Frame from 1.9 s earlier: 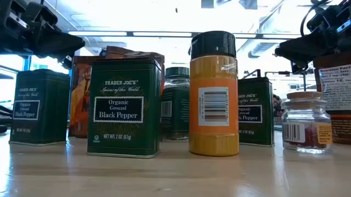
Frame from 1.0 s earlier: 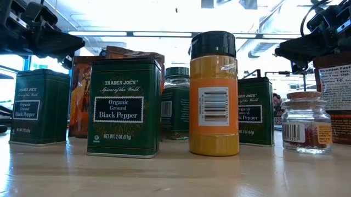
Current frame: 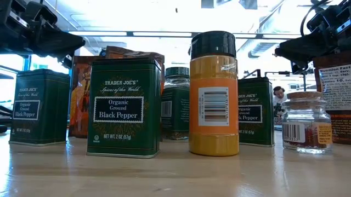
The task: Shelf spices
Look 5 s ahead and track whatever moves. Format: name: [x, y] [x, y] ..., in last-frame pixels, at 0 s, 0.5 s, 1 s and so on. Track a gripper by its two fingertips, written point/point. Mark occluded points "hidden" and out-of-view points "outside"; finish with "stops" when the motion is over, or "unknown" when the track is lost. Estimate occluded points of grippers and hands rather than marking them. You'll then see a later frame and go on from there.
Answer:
robot's left gripper: [86, 43]/[84, 41] [85, 40]/[84, 38] [95, 27]/[94, 25] [119, 40]/[119, 39] [133, 20]/[133, 18] [121, 50]/[120, 43] [117, 73]/[115, 67] [114, 88]/[116, 84] [114, 89]/[115, 86] [122, 80]/[123, 75] [137, 48]/[139, 42]

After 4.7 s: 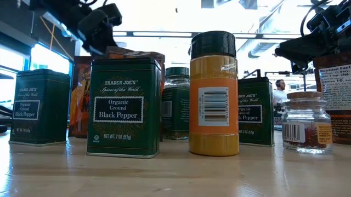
robot's left gripper: [128, 68]/[130, 63] [145, 33]/[148, 26] [156, 44]/[160, 42] [149, 61]/[153, 58] [148, 65]/[152, 62] [147, 66]/[152, 62] [150, 56]/[155, 53] [153, 31]/[155, 25] [153, 26]/[154, 17] [151, 70]/[148, 63] [152, 85]/[148, 78]

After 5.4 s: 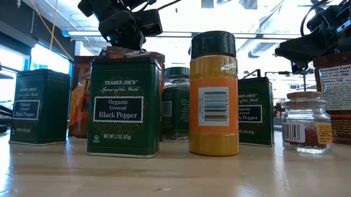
white spice bottle with purple label: hidden hidden [163, 60] [174, 38] [171, 55] [168, 65] [167, 73] stops
robot's left gripper: [154, 84]/[150, 78] [154, 83]/[151, 79] [168, 49]/[167, 43] [171, 22]/[173, 16] [172, 46]/[175, 42] [168, 56]/[171, 54] [166, 60]/[169, 58] [166, 62]/[169, 60] [164, 63]/[168, 61] [165, 58]/[168, 56] [166, 36]/[168, 34]

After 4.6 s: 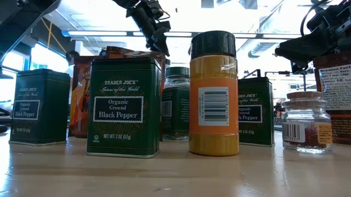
robot's left gripper: [165, 57]/[169, 55] [166, 25]/[169, 22] [157, 11]/[156, 4] [123, 36]/[119, 25] [104, 62]/[95, 51] [104, 72]/[95, 63] [112, 65]/[104, 54] [122, 71]/[122, 62] [108, 78]/[108, 74] [125, 70]/[124, 61] [137, 74]/[128, 65]

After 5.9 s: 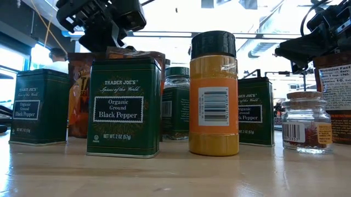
red-orange spice bottle with blue tape: hidden hidden hidden [162, 33] [167, 45] [168, 61] [168, 65] stops
robot's left gripper: [136, 83]/[126, 76] [135, 87]/[125, 82] [145, 66]/[137, 59] [164, 24]/[161, 16] [169, 32]/[170, 28] [171, 53]/[172, 51] [170, 54]/[172, 51] [172, 52]/[174, 48] [174, 47]/[176, 43] [164, 28]/[165, 22] [152, 23]/[154, 17]
robot's right gripper: [280, 46]/[276, 50] [280, 46]/[276, 50] [280, 46]/[276, 50] [280, 46]/[276, 50] [280, 46]/[276, 50] [280, 46]/[276, 50] [280, 46]/[276, 50] [280, 46]/[276, 50] [280, 46]/[276, 50] [280, 46]/[276, 50] [277, 39]/[273, 46]

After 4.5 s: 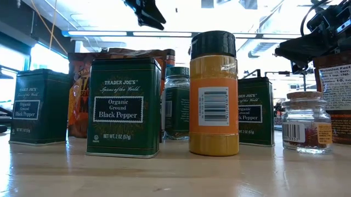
robot's left gripper: [164, 28]/[165, 22] [152, 23]/[154, 17] [144, 29]/[147, 24] [131, 30]/[134, 25] [124, 28]/[127, 24] [118, 38]/[121, 35] [111, 38]/[114, 34] stops
robot's right gripper: [280, 46]/[276, 50] [277, 39]/[273, 46] [267, 3]/[265, 10] [200, 15]/[201, 18] [170, 4]/[171, 7] [174, 17]/[176, 20] [162, 35]/[171, 42] [160, 45]/[169, 52] [164, 39]/[171, 44] [164, 45]/[171, 50] [162, 48]/[172, 53]

